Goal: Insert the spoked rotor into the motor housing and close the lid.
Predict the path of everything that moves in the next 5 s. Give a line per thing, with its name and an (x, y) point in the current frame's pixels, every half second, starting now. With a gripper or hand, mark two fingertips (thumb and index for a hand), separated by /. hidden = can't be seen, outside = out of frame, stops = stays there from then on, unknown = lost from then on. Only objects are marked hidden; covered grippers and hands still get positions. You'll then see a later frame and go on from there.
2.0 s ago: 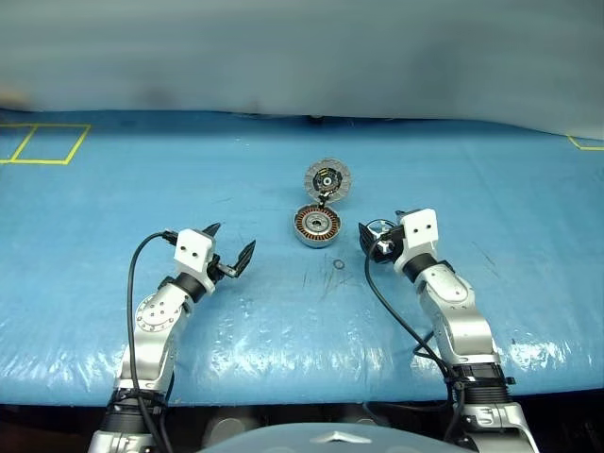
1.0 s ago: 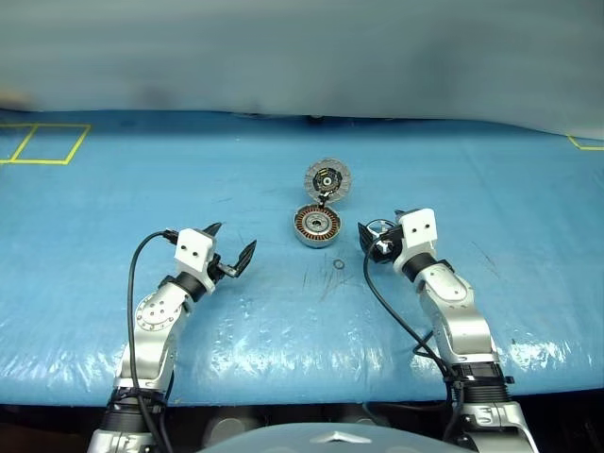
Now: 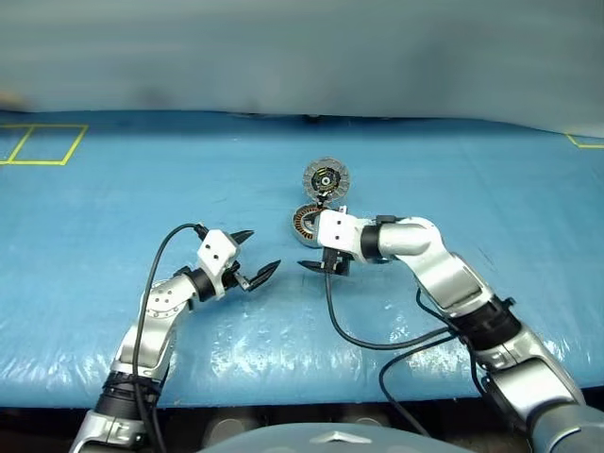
motor housing with copper coils: (317, 226) (320, 226) (320, 226) (319, 226) (321, 228) (308, 243) (291, 261) (275, 278) (279, 280) stops
round metal lid with circuit board: (327, 180) (331, 180) (331, 180) (330, 181) (332, 183) (318, 196) (299, 211) (281, 226) stops
small dark ring washer: hidden (339, 264) (339, 264) (339, 264) (339, 264) hidden hidden hidden (339, 264) (339, 264) (322, 246)
left gripper: (254, 231)/(281, 260) (249, 245)/(277, 272) (251, 245)/(279, 271) (248, 248)/(277, 274) (242, 247)/(272, 271) (234, 248)/(265, 271) (225, 248)/(256, 271) (216, 249)/(247, 272) stops
right gripper: (297, 262)/(304, 220) (310, 257)/(317, 212) (322, 257)/(326, 211) (323, 255)/(326, 212) (321, 251)/(325, 216) (302, 267)/(308, 229) (278, 287)/(288, 243) (254, 306)/(267, 258) (311, 279)/(329, 247) (328, 280)/(353, 259) (328, 277)/(356, 257)
human hand: outside outside outside outside outside outside outside outside outside (412, 236)/(401, 227) (326, 253)/(314, 246)

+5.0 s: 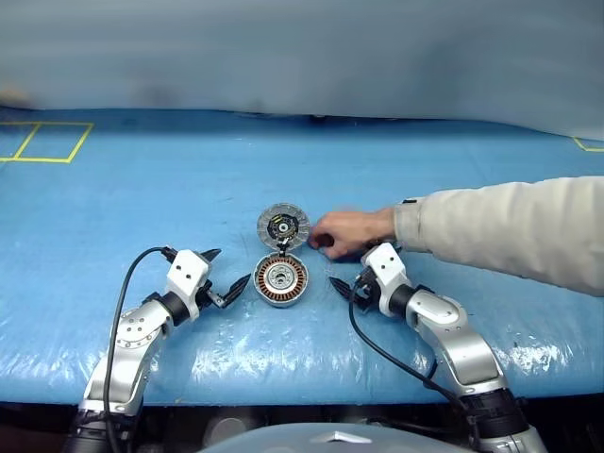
small dark ring washer: (322, 246) (321, 246) (321, 246) (318, 248) (302, 258) (278, 275) stops
left gripper: (221, 249)/(251, 274) (215, 248)/(246, 272) (210, 251)/(241, 275) (211, 253)/(242, 277) (225, 260)/(254, 287) stops
right gripper: (328, 277)/(356, 257) (315, 266)/(340, 246) (311, 253)/(332, 237) (314, 250)/(319, 243) (298, 262)/(303, 252) (275, 280)/(279, 269) (274, 280)/(279, 269) (270, 281)/(280, 264) (273, 271)/(274, 267) stops

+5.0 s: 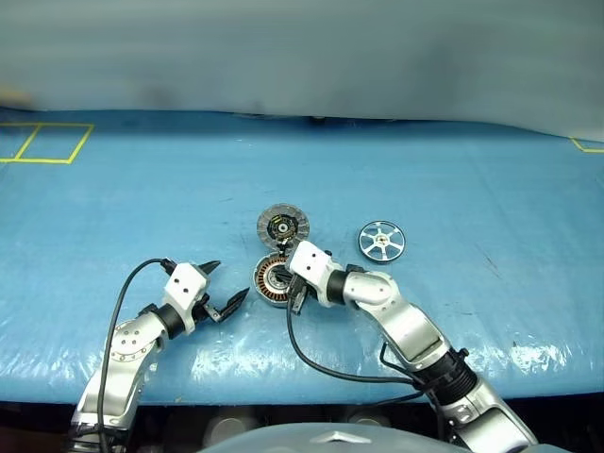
left gripper: (221, 261)/(249, 288) (221, 261)/(249, 288) (221, 261)/(249, 288) (220, 261)/(248, 288) (220, 260)/(249, 287) (220, 261)/(248, 288) (220, 260)/(248, 287) (233, 256)/(259, 288) (255, 273)/(256, 277) (268, 275)/(269, 279) (270, 272)/(271, 277)
right gripper: (274, 274)/(275, 269) (272, 274)/(273, 271) (272, 275)/(273, 271) (274, 274)/(275, 270) (274, 277)/(275, 273) (273, 277)/(274, 274) (272, 276)/(273, 272) (277, 258)/(278, 254) (283, 269)/(284, 265) stops

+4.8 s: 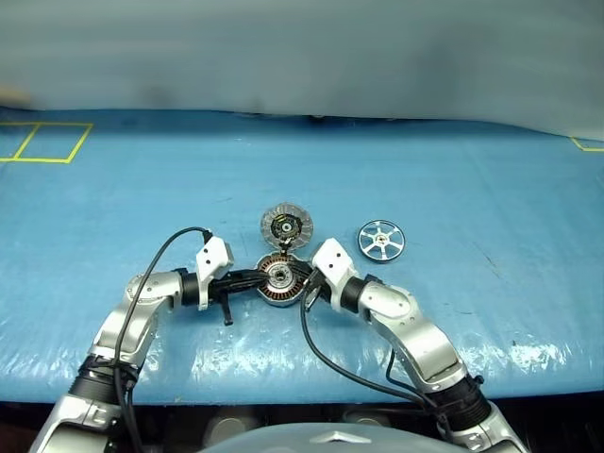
left gripper: (269, 273)/(270, 277) (272, 272)/(273, 276) (276, 270)/(277, 274) (280, 268)/(280, 272) (286, 270)/(287, 273) (288, 267)/(289, 271) (277, 263)/(278, 266) (255, 262)/(255, 265) (252, 265)/(253, 268) stops
right gripper: (287, 265)/(288, 261) (287, 269)/(288, 265) (288, 271)/(289, 268) (291, 270)/(292, 266) (292, 270)/(293, 266) (292, 269)/(293, 266) (287, 270)/(288, 266) (277, 273)/(278, 269) (273, 274)/(274, 270) (279, 273)/(280, 269) (278, 261)/(280, 258)

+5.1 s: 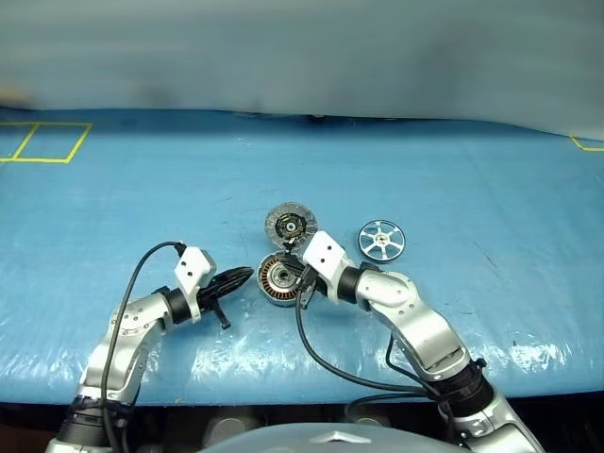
spoked rotor: (382, 241) (382, 241) (382, 241) (376, 244) (357, 252) (346, 256) (346, 256) (346, 260) (347, 265) (324, 268) (302, 271)
right gripper: (277, 259)/(279, 255) (345, 252)/(355, 239) (383, 250)/(394, 235) (381, 252)/(385, 247) (363, 256)/(365, 251) (349, 260)/(350, 254) (352, 270)/(357, 257) (348, 276)/(356, 262) (354, 276)/(357, 270) (332, 278)/(335, 272) (310, 280)/(313, 274)

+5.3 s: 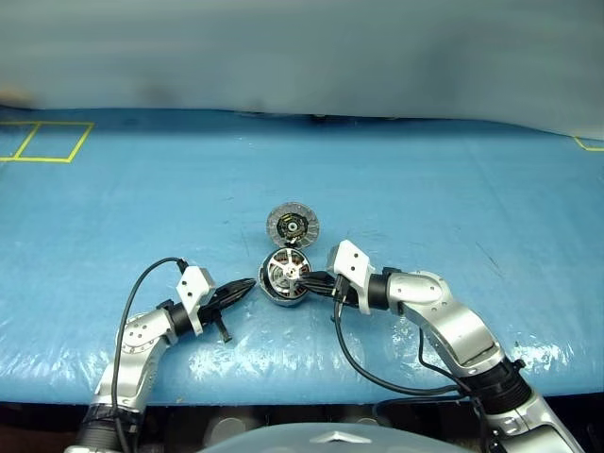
round metal lid with circuit board: (293, 226) (293, 226) (292, 226) (289, 226) (287, 236) (283, 262) (283, 276) stops
left gripper: (255, 278)/(256, 282) (252, 280)/(253, 284) (250, 281)/(251, 284) (247, 281)/(248, 285) (245, 282)/(247, 285) stops
right gripper: (297, 281)/(300, 275) (294, 283)/(297, 272) (302, 273)/(306, 260) (330, 241)/(332, 236) (295, 225)/(296, 221) (271, 262)/(272, 258) (271, 286)/(279, 266) (271, 287)/(285, 252) (268, 288)/(281, 256) stops

